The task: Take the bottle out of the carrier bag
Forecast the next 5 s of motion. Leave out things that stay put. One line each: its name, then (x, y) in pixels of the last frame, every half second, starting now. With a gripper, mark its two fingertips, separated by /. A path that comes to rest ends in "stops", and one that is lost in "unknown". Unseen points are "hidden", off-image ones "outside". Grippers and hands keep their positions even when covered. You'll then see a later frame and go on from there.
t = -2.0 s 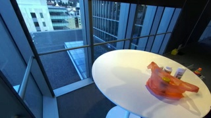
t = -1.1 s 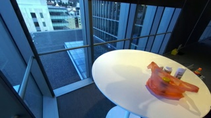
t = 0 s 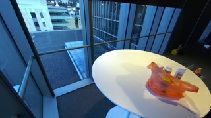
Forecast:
gripper: outside/(205, 53) outside/(203, 57) (209, 57)/(198, 58) (195, 62)/(186, 64) (184, 69)/(176, 72) (179, 75)/(170, 77) (175, 76)/(166, 79) (173, 76)/(165, 79) (173, 76)/(165, 79) (173, 76)/(165, 80) (173, 77)/(165, 81)

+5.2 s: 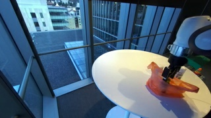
bottle with yellow cap: (164, 85) (164, 83) (164, 78) (170, 70) (179, 62) (189, 57) (197, 61) (200, 68) (199, 72) (198, 77) (197, 79)
gripper: (171, 78)/(164, 82) (168, 78)/(164, 80) (167, 73)/(163, 75) (174, 64)/(170, 66) (185, 57)/(180, 58) (196, 52)/(190, 53) (204, 56)/(198, 56) (207, 65)/(201, 65) (206, 73)/(200, 72) (205, 75)/(198, 75) (205, 74)/(195, 74)

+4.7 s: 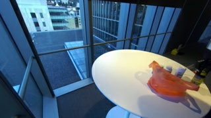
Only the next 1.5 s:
gripper: (204, 75)/(198, 75) (206, 73)/(193, 73) (201, 70)/(190, 71) (201, 67)/(192, 68)

